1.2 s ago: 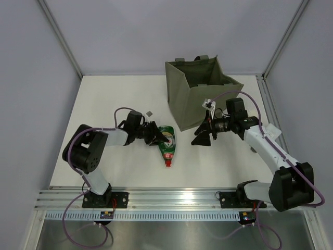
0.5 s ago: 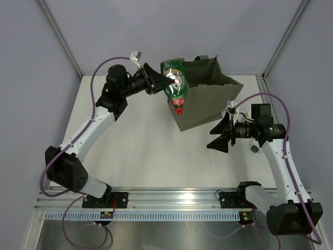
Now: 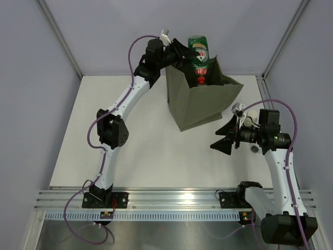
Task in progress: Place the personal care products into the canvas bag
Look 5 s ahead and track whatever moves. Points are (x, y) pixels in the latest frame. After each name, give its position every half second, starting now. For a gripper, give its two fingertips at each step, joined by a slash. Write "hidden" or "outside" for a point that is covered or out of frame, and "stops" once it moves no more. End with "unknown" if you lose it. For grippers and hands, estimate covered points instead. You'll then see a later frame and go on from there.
pale green bottle: (246, 123) (246, 123) (246, 123) (246, 123) (246, 122) (246, 122) (243, 105) (241, 84) (220, 73) (215, 77) (209, 80)
robot's left gripper: (195, 54)/(197, 51) (190, 66)/(196, 63) (182, 57)/(194, 58) (144, 90)/(160, 96) (130, 126)/(145, 132) (130, 129)/(145, 134) (130, 130)/(145, 135) stops
robot's right gripper: (211, 145)/(216, 132) (211, 145)/(217, 132) (225, 118)/(241, 114) (240, 118)/(259, 122) (240, 116)/(256, 122) (242, 115)/(254, 120) (243, 113)/(255, 117) (243, 76)/(252, 80) (222, 62)/(230, 67) (215, 71)/(224, 72) (201, 78)/(212, 77)

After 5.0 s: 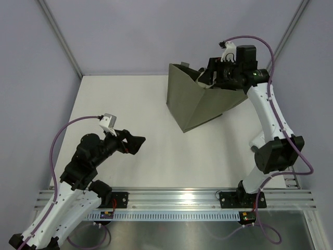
pale green bottle: (208, 80) (212, 86) hidden hidden hidden hidden hidden hidden hidden hidden hidden
white bottle with black cap: (265, 139) (265, 139) (265, 139) (265, 139) (264, 136) (255, 129) (252, 96) (216, 64) (210, 82) hidden hidden
robot's right gripper: (199, 80)/(210, 78) (212, 74)/(227, 68) (255, 126)/(273, 135) (256, 134)/(272, 143) (256, 138)/(270, 147) (247, 134)/(259, 141) (243, 102)/(257, 102) (212, 71)/(223, 59) (208, 91)/(217, 77) (200, 91)/(208, 79) (202, 82)/(215, 70)

